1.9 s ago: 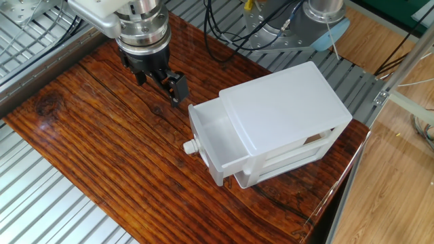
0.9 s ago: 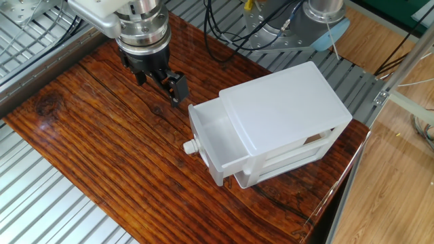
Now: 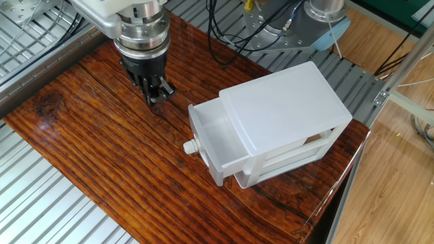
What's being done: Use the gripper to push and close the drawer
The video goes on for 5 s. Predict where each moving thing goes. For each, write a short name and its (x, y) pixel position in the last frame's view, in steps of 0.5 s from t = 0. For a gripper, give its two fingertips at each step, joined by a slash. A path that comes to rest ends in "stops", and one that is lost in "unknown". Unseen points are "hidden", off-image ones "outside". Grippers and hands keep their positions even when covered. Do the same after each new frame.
gripper: (152, 102)/(151, 101) (148, 103)/(147, 103) (154, 111)/(154, 111) (163, 117)/(163, 116) (170, 115)/(169, 115) (177, 116)/(177, 115) (168, 118)/(168, 118) (164, 126)/(163, 126) (165, 135)/(164, 133) (168, 138)/(166, 133) (175, 142)/(169, 131)

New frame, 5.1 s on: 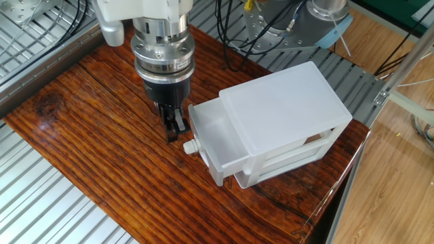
gripper: (175, 142)/(169, 131) (177, 145)/(168, 129) (186, 151)/(174, 129) (190, 152)/(171, 123) (197, 148)/(178, 123) (188, 150)/(173, 128) (187, 153)/(177, 134) (189, 153)/(179, 134) (190, 153)/(179, 135) (191, 155)/(181, 138) (191, 156)/(182, 141)

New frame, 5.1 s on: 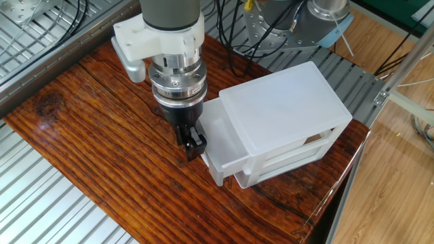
white plastic drawer with white knob: (247, 127) (248, 127) (252, 126) (256, 125) (260, 124) (264, 123) (267, 122) (270, 121) (272, 120) (275, 120) (277, 119)
gripper: (192, 157)/(183, 142) (191, 154)/(186, 145) (193, 150)/(189, 144) (198, 150)/(195, 144) (202, 150)/(199, 145) (206, 149)/(203, 144) (208, 146)/(206, 141) (212, 146)/(209, 141) (215, 145)/(212, 141) (217, 145)/(214, 141) (220, 143)/(217, 139)

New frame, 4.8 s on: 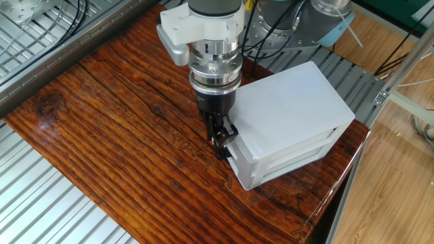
gripper: (218, 144)/(216, 140) (221, 142)/(218, 138) (223, 144)/(220, 138) (228, 147)/(221, 137) (229, 149)/(220, 137) (233, 151)/(222, 138) (238, 152)/(227, 139) (239, 150)/(228, 137) (225, 150)/(213, 137) (211, 150)/(201, 139) (184, 137)/(183, 137)

